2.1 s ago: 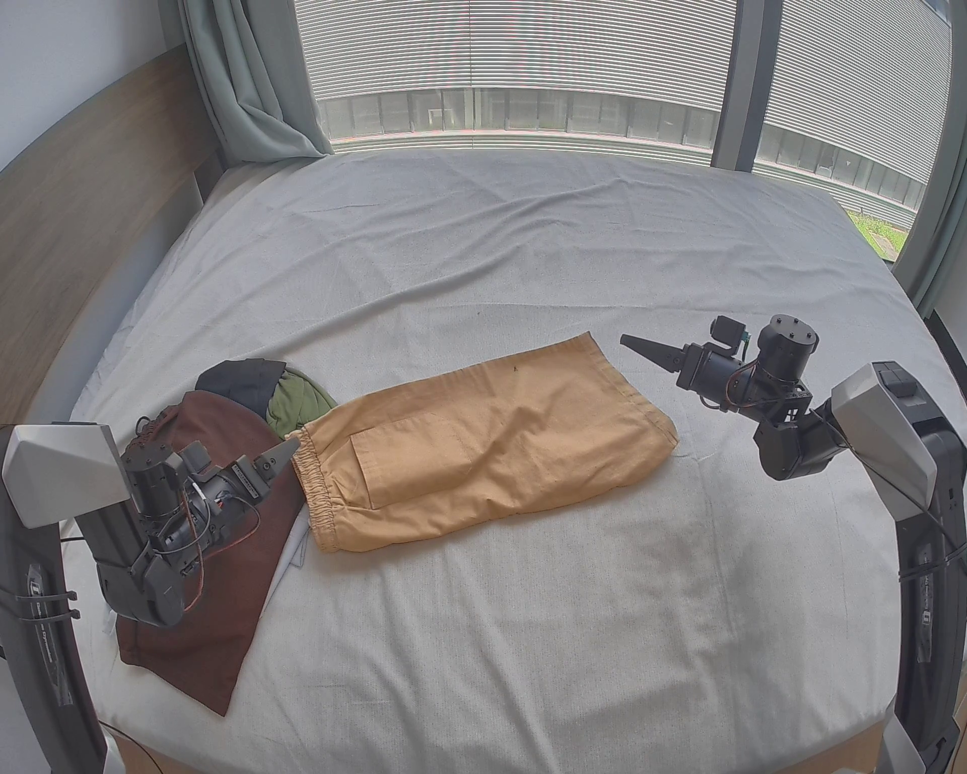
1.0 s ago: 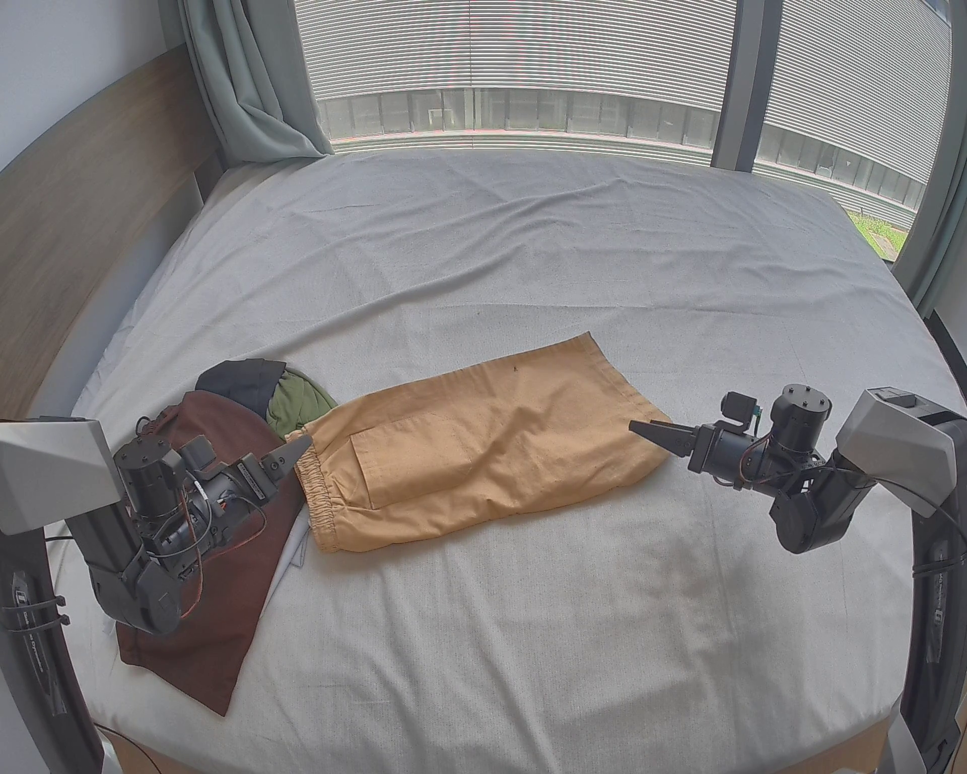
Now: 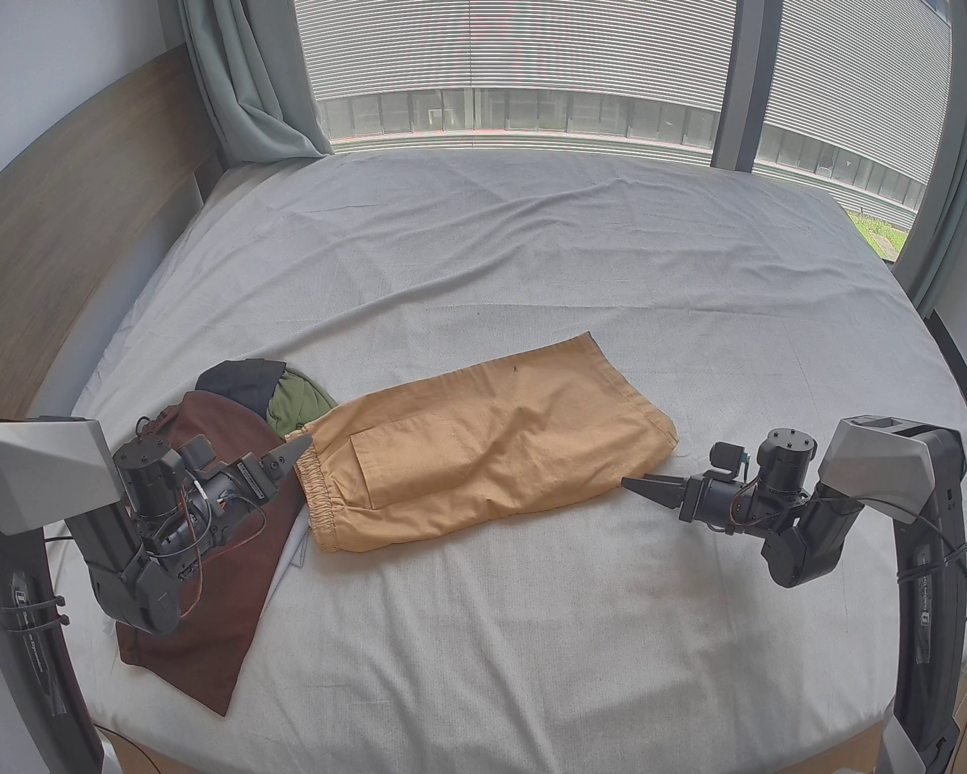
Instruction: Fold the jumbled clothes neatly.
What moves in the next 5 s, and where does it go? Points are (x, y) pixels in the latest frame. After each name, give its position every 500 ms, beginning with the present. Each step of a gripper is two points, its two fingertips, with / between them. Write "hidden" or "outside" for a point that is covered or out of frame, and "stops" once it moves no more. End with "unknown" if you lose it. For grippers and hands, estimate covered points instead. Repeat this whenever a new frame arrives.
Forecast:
tan shorts: (483, 444) (483, 444) (483, 444) (483, 444) (484, 445) (486, 449) (496, 463) (509, 481) (527, 511) (538, 531) (541, 534)
robot's left gripper: (270, 464)/(310, 441) (269, 463)/(309, 439) (269, 463)/(309, 439) (271, 464)/(311, 440) (272, 465)/(312, 441) (272, 465)/(313, 442) (275, 468)/(315, 445) (276, 466)/(316, 443) (284, 465)/(325, 444) (297, 467)/(335, 449) (302, 469)/(341, 459)
robot's right gripper: (624, 479)/(646, 475) (616, 486)/(638, 482) (588, 484)/(615, 480) (564, 478)/(594, 473) (576, 473)/(584, 472) (578, 480)/(580, 479) (589, 502)/(591, 501) (605, 524)/(607, 523) (626, 562)/(628, 562) (638, 590)/(640, 590) (623, 619)/(661, 606)

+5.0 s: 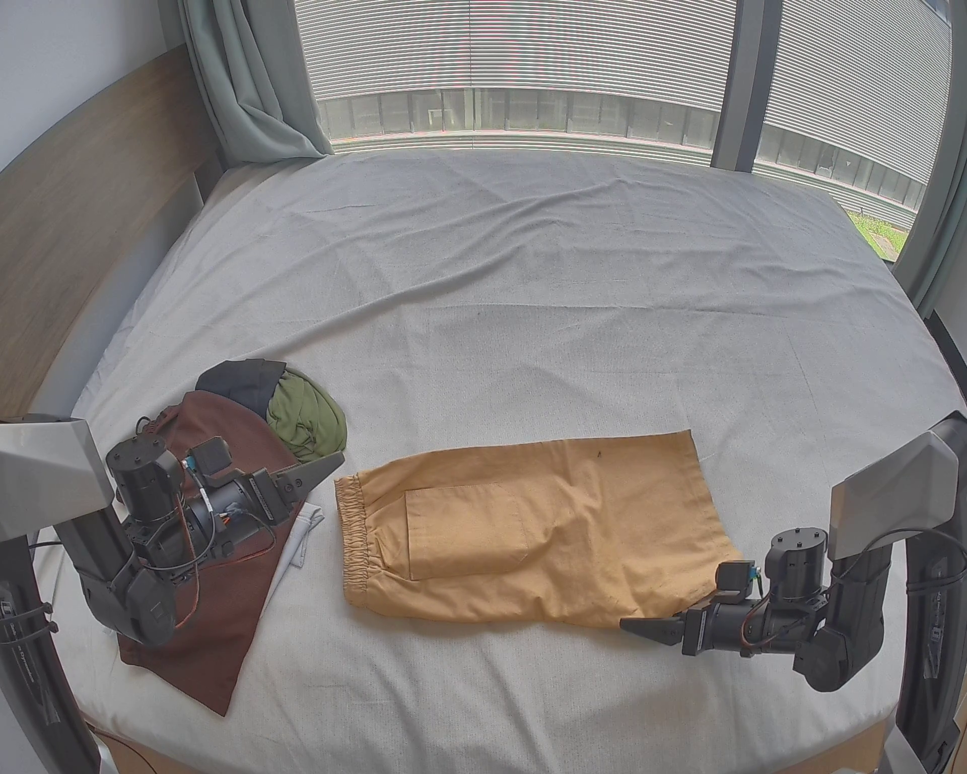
robot's left gripper: (302, 469)/(341, 459) (302, 468)/(342, 462) (306, 477)/(346, 480) (313, 497)/(353, 500) (328, 542)/(368, 544) (342, 576)/(382, 577) (364, 605)/(404, 603) (372, 578)/(403, 550) (366, 561)/(397, 532) (362, 561)/(397, 539) (373, 554)/(377, 551)
robot's right gripper: (623, 619)/(661, 606) (610, 664)/(649, 641) (617, 585)/(648, 572) (654, 531)/(678, 524) (666, 522)/(689, 518) (669, 522)/(691, 518) (671, 522)/(693, 518) (668, 527)/(691, 522) (667, 529)/(690, 524) (665, 532)/(688, 528) (663, 536)/(687, 529)

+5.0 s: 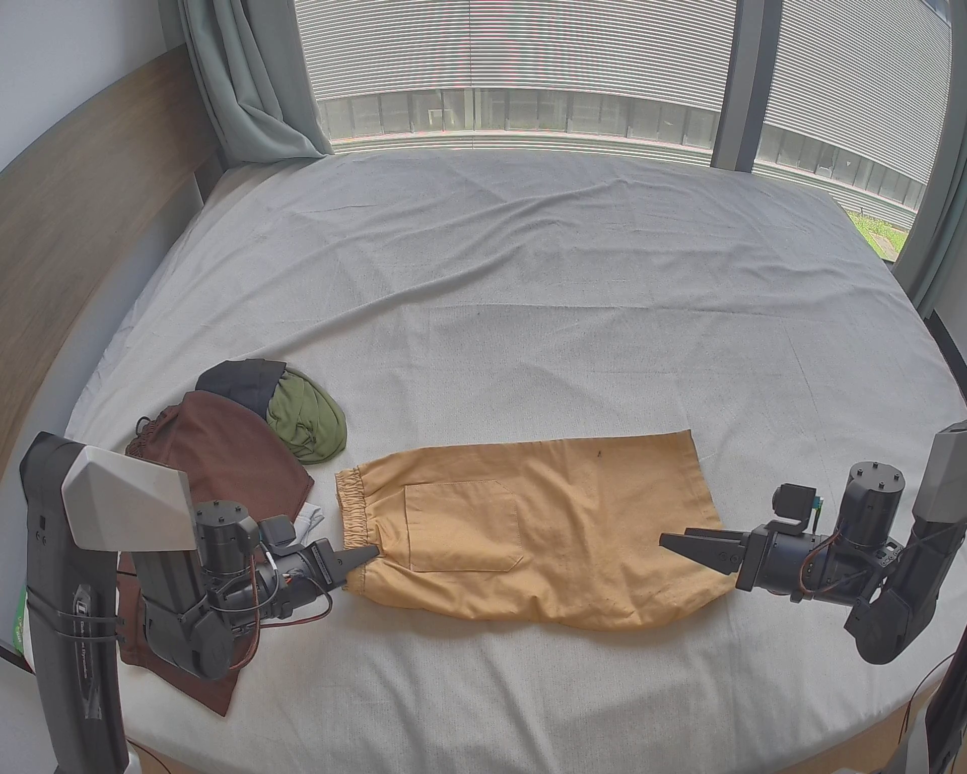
tan shorts: (541, 531) (538, 532) (526, 534) (515, 537) (503, 541) (503, 542) (510, 544) (521, 544) (536, 543) (558, 543) (569, 544)
robot's left gripper: (373, 554)/(377, 551) (367, 549)/(371, 548) (344, 530)/(348, 528) (333, 525)/(337, 524) (318, 531)/(322, 530) (327, 523)/(331, 523) (370, 516)/(374, 516) (406, 517)/(410, 517) (445, 515)/(450, 516) (492, 525)/(497, 525) (539, 522)/(544, 523)

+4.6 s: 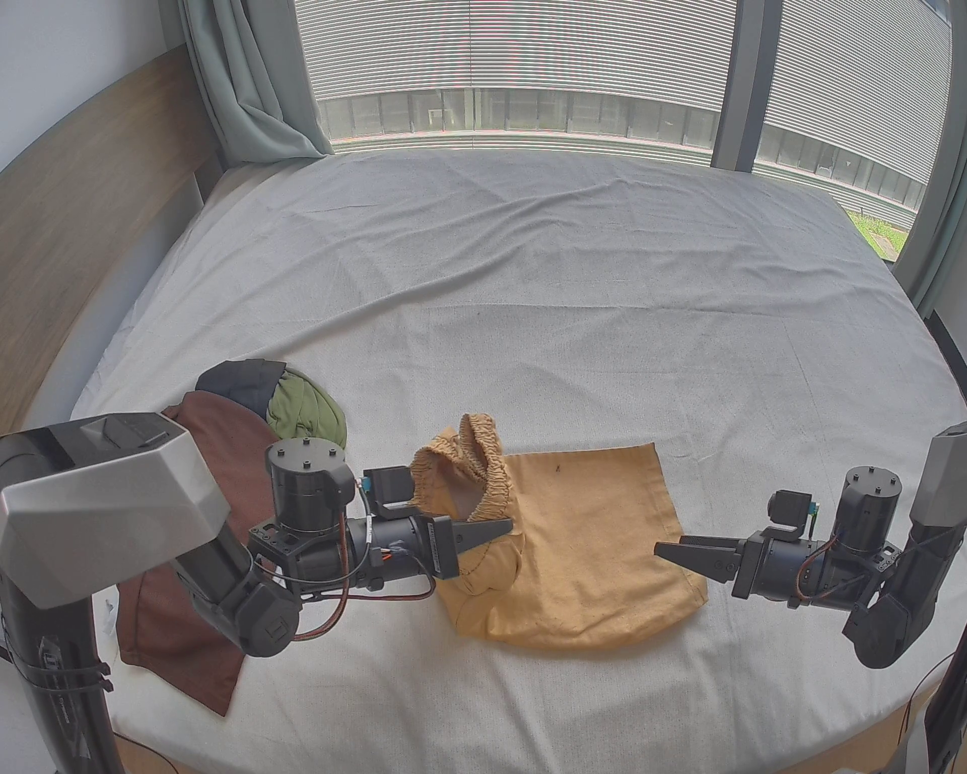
tan shorts: (562, 543) (571, 544) (579, 546) (588, 547) (592, 550) stops
robot's left gripper: (504, 525)/(510, 526) (546, 521)/(552, 522) (598, 534)/(604, 535) (607, 540)/(620, 542) (590, 517)/(644, 523) (525, 509)/(578, 511) (446, 502)/(496, 510) (390, 515)/(438, 533) (381, 513)/(428, 530) stops
robot's right gripper: (658, 546)/(682, 537) (665, 533)/(689, 526) (681, 509)/(705, 507) (684, 504)/(708, 502) (683, 506)/(706, 504) (656, 535)/(682, 529) (628, 582)/(658, 570) (629, 611)/(661, 594) (631, 616)/(664, 600) (642, 601)/(674, 581) (659, 559)/(690, 538)

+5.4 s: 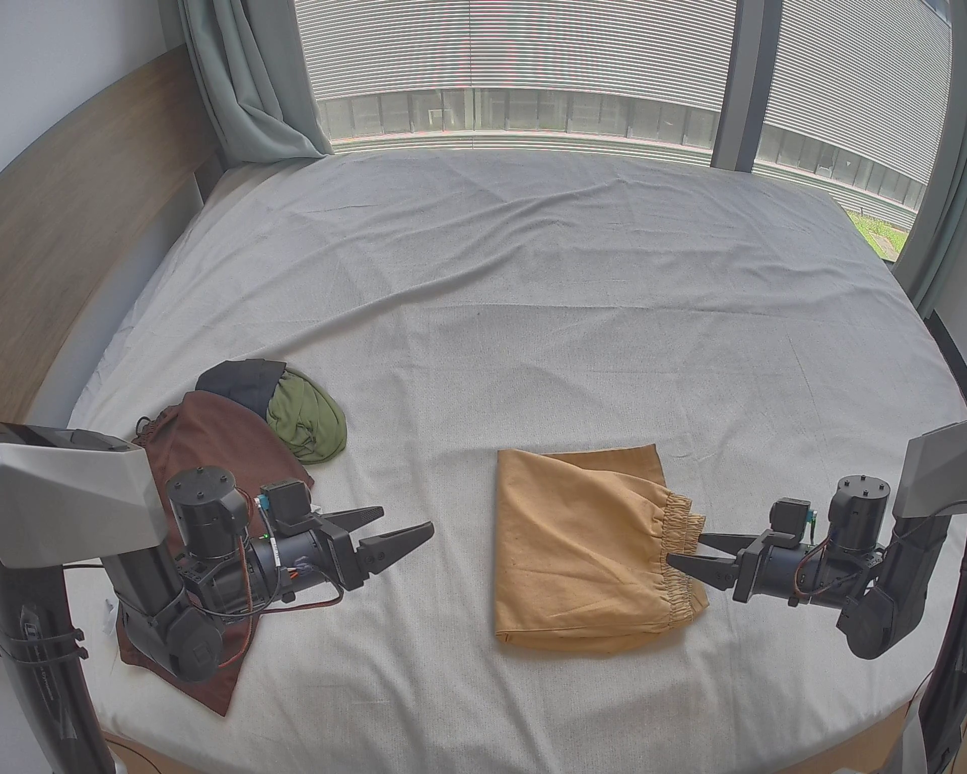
tan shorts: (595, 550) (595, 550) (595, 550) (595, 550) (595, 550) (592, 550) (587, 548) (585, 539) (581, 515) (575, 471) (569, 427)
robot's left gripper: (382, 512)/(430, 530) (382, 513)/(430, 530) (382, 512)/(429, 530) (382, 512)/(429, 530) (381, 512)/(429, 530) (381, 510)/(428, 527) (379, 503)/(426, 522) (378, 493)/(426, 539) (369, 482)/(409, 546) (368, 487)/(409, 553) (369, 488)/(410, 555)
robot's right gripper: (669, 555)/(700, 536) (672, 578)/(704, 564) (663, 601)/(696, 589) (638, 606)/(670, 595) (650, 603)/(654, 601) (646, 603)/(651, 601) (635, 592)/(639, 588) (637, 565)/(640, 561) (635, 534)/(638, 530) (633, 496)/(634, 492) (626, 425)/(627, 423)

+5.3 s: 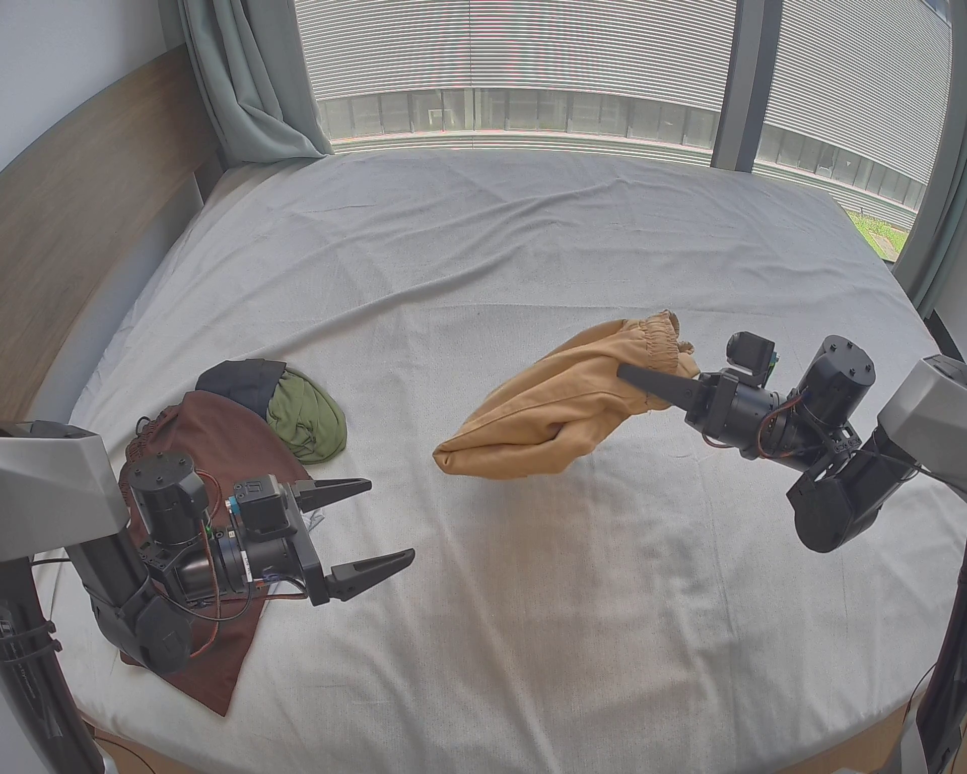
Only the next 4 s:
tan shorts: (565, 401) (545, 373) (541, 396) (539, 351) (532, 377) (530, 425) (532, 439) (535, 442) (537, 445)
robot's right gripper: (621, 368)/(621, 368) (597, 341)/(597, 342) (584, 362)/(584, 363) (584, 317)/(584, 318) (572, 346)/(573, 347) (579, 429)/(580, 430) (580, 468)/(581, 468) (577, 481)/(588, 484) (580, 541)/(595, 536)

